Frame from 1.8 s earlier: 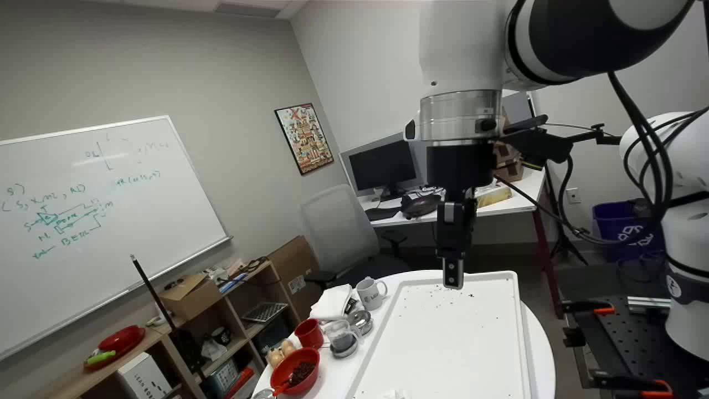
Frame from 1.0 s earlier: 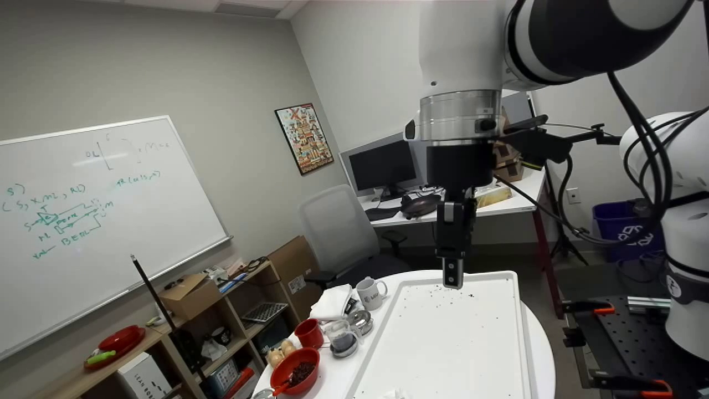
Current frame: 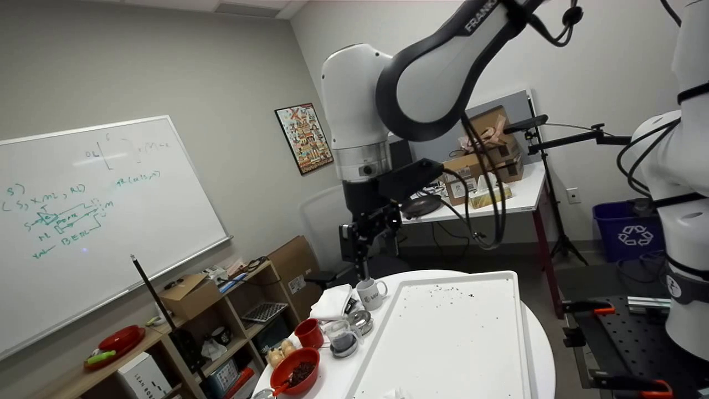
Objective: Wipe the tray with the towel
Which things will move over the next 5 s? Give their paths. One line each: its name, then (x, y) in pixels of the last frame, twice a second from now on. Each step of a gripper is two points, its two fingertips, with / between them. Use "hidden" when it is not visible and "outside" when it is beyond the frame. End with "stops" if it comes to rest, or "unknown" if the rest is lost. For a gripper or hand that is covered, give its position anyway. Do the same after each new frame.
gripper: (390, 255)/(364, 278) (364, 269)/(337, 293) (354, 298)/(330, 323) (365, 320)/(348, 346) (377, 324)/(363, 350) (378, 326)/(364, 352) (378, 350)/(366, 379) (378, 378)/outside (386, 389)/outside outside outside

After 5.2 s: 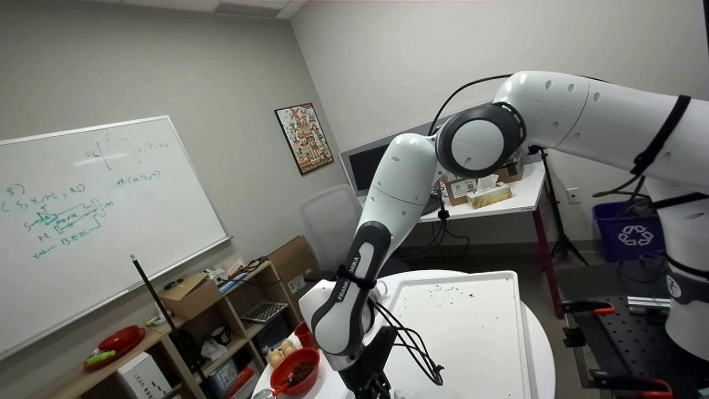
white towel with red stripes: (388, 398) (388, 398) (389, 394) (393, 388) (424, 377) (443, 375) (449, 378) (451, 382) (452, 386) stops
gripper: outside outside outside (390, 369)/(389, 371) (415, 354)/(414, 356) (444, 352)/(443, 354) (441, 362)/(439, 370) (436, 365)/(430, 392) (442, 361)/(433, 393) (454, 375)/outside (454, 384)/outside

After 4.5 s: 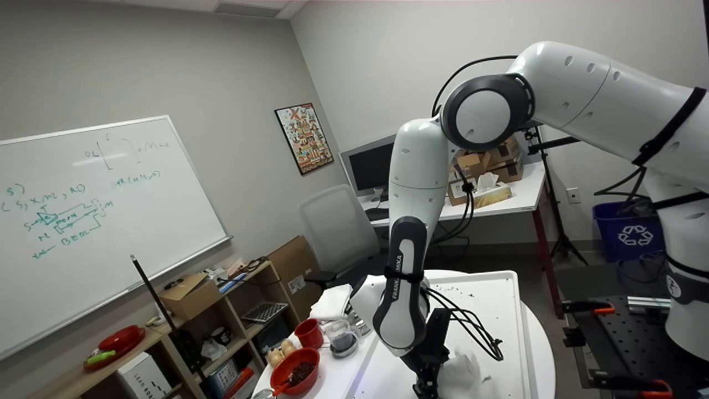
white towel with red stripes: (454, 388) (455, 388) (456, 388) (463, 382) (475, 372) (484, 359) (484, 337) (477, 319) (465, 311) (458, 311) (454, 310)
gripper: (454, 374)/outside (454, 383)/outside (450, 384)/(449, 389) (460, 370)/(459, 374) (480, 365)/(478, 369) (491, 356)/(488, 359) (497, 331)/(494, 334) (490, 314)/(487, 316) (477, 307)/(474, 308) (469, 307)/(467, 309) (466, 305)/(463, 307)

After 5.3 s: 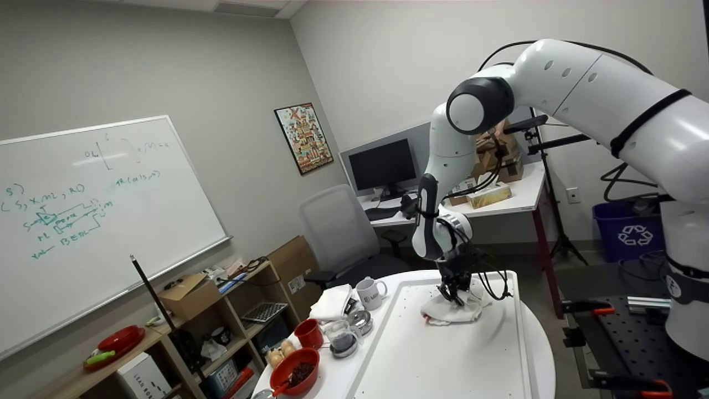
white towel with red stripes: (452, 308) (453, 303) (453, 298) (454, 294) (449, 293) (440, 294) (431, 293) (425, 288) (419, 272) (412, 249) (413, 237)
gripper: (464, 304)/(462, 306) (464, 304)/(462, 306) (464, 301)/(461, 303) (462, 291)/(459, 293) (454, 289)/(452, 291) (447, 288)/(445, 291) (434, 285)/(432, 287) (427, 279)/(425, 281) (425, 257)/(423, 259) (415, 230)/(413, 231) (416, 214)/(414, 216)

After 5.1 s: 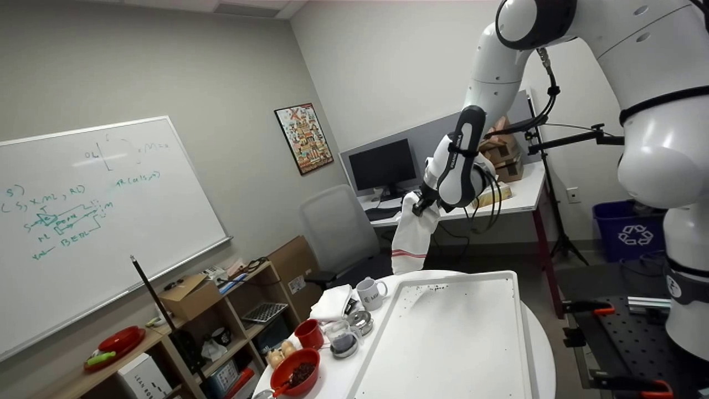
white towel with red stripes: (413, 236) (452, 250) (471, 260) (488, 271) (481, 285) (480, 293) (483, 298) (478, 294) (471, 291) (466, 290) (455, 289)
gripper: (418, 214)/(416, 216) (453, 228)/(451, 229) (483, 238)/(482, 240) (493, 248)/(491, 250) (480, 272)/(479, 274) (477, 287)/(475, 289) (485, 294)/(483, 296) (480, 290)/(477, 292) (472, 288)/(469, 289) (467, 289)/(464, 291) (457, 288)/(454, 290)

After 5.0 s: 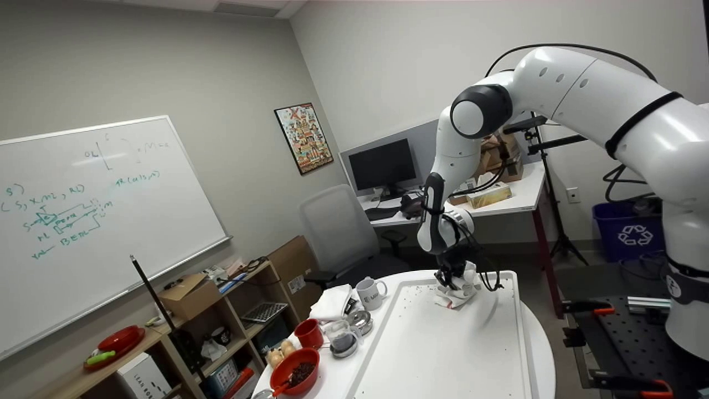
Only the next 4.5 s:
white towel with red stripes: (455, 289) (446, 288) (439, 290) (435, 290) (426, 290) (420, 288) (419, 282) (418, 267) (418, 241) (415, 234)
gripper: (457, 288)/(454, 290) (447, 286)/(444, 287) (441, 284)/(438, 286) (436, 285)/(434, 286) (429, 284)/(426, 285) (421, 281)/(418, 282) (416, 277)/(414, 278) (419, 249)/(417, 250) (421, 224)/(418, 225) (418, 213)/(416, 214)

